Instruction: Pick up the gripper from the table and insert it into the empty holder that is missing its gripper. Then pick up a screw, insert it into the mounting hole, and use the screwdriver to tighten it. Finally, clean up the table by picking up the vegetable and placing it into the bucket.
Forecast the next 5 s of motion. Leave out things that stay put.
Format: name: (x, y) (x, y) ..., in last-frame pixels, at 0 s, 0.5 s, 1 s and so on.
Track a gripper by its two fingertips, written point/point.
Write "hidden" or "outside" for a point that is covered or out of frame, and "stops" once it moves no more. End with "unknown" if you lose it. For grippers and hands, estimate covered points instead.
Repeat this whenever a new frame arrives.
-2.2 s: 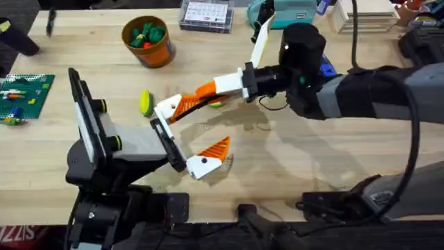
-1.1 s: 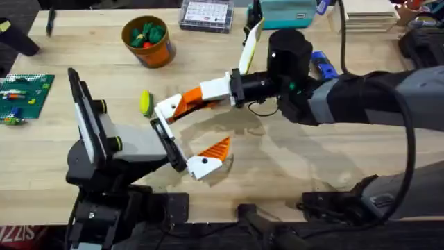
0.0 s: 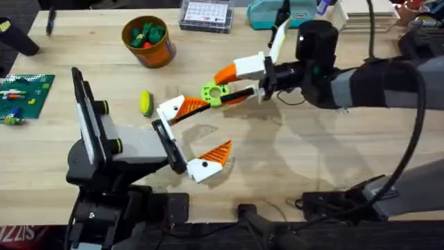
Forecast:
orange gripper finger: (190, 108) (181, 101) (176, 98) stops
left gripper: (210, 105)/(231, 140) (200, 95)/(226, 126) (195, 90)/(223, 120) stops
right gripper: (215, 81)/(222, 101) (226, 84)/(241, 101) (220, 83)/(228, 91) (219, 90)/(224, 94) (216, 93)/(222, 97) (215, 97)/(221, 101) (216, 93)/(222, 98) (218, 90)/(224, 95) stops

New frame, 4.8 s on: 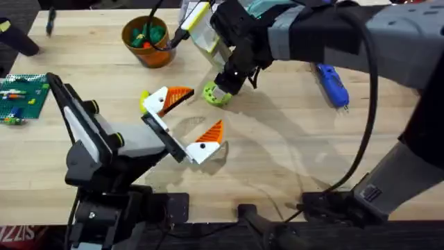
right gripper: (220, 88)/(226, 94) (222, 87)/(226, 91) (223, 87)/(225, 90) (221, 84)/(224, 86) (214, 67)/(217, 69) (189, 63)/(192, 65) (160, 96)/(162, 98) stops

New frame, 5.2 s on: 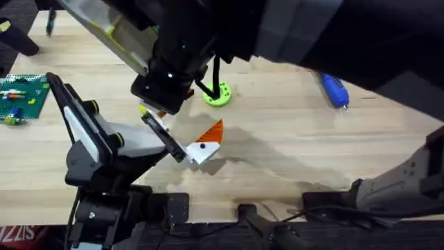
orange gripper finger: (176, 97) (180, 102) (184, 107) (187, 109) (191, 110) stops
left gripper: (194, 90)/(222, 119) (198, 94)/(218, 115) (202, 98)/(213, 111) (204, 101)/(211, 108) (207, 103)/(209, 106) stops
right gripper: (160, 99)/(162, 101) (155, 100)/(160, 109) (149, 101)/(157, 117) (193, 95)/(199, 109) (249, 88)/(254, 98) (292, 76)/(296, 85) (307, 65)/(315, 74) (309, 61)/(325, 65) (307, 73)/(337, 64) (311, 72)/(335, 69) (314, 72)/(334, 74)

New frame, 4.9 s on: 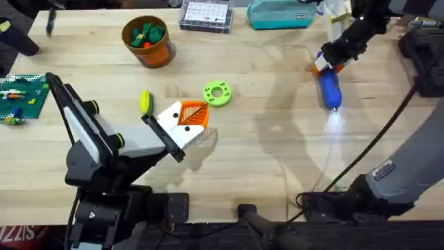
blue electric screwdriver: (329, 79) (344, 69) (355, 59) (311, 36) (232, 32) (177, 48) (157, 49) (153, 48) (151, 50) (149, 53) (146, 56)
right gripper: (314, 72)/(334, 72) (330, 55)/(351, 60) (341, 44)/(358, 49) (302, 20)/(314, 18) (220, 7)/(232, 0) (154, 23)/(171, 0) (134, 42)/(154, 4) (132, 51)/(151, 10) (130, 55)/(148, 14) (129, 58)/(146, 18) (127, 60)/(143, 20)

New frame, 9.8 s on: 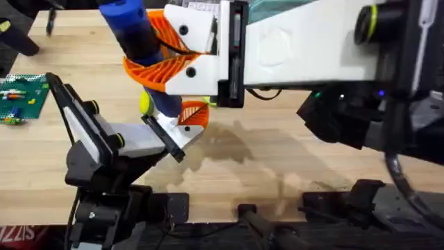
blue electric screwdriver: (142, 56) (143, 57) (144, 56) (144, 53) (144, 56) (144, 56) (144, 56) (143, 56) (143, 57) (135, 33) (151, 15)
right gripper: (123, 60)/(139, 21) (125, 62)/(140, 22) (126, 59)/(141, 19) (124, 56)/(140, 17) (126, 59)/(141, 19) (126, 59)/(141, 19) (125, 59)/(141, 20) (125, 59)/(140, 20) (124, 59)/(140, 21) (110, 33)/(131, 4) (119, 0)/(139, 0)

